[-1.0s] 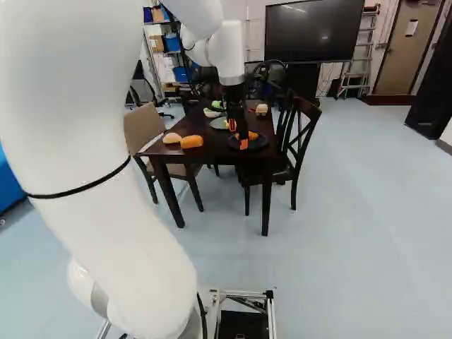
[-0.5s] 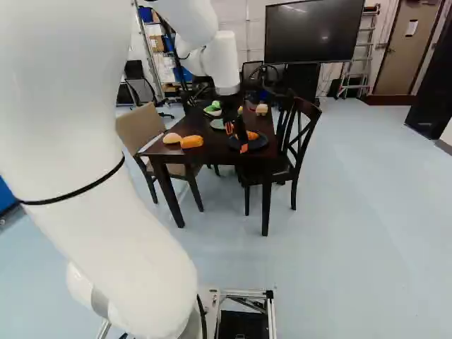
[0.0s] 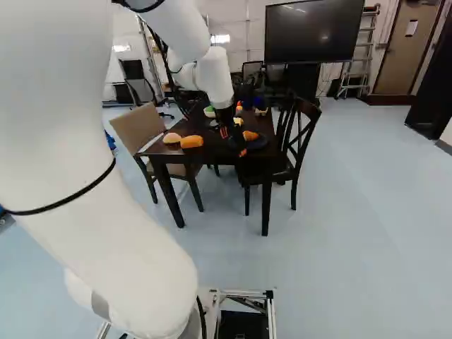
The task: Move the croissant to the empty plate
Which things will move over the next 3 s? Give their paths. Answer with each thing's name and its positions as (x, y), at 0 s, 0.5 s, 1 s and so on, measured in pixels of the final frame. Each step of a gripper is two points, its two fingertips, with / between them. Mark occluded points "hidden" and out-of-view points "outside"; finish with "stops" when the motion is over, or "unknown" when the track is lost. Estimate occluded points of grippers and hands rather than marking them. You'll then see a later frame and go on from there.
black gripper with orange fingertips: (225, 138)/(241, 156) (216, 141)/(234, 157) (206, 143)/(227, 158) (196, 147)/(222, 160) (188, 154)/(220, 163) (184, 158)/(218, 164) (183, 161)/(216, 165)

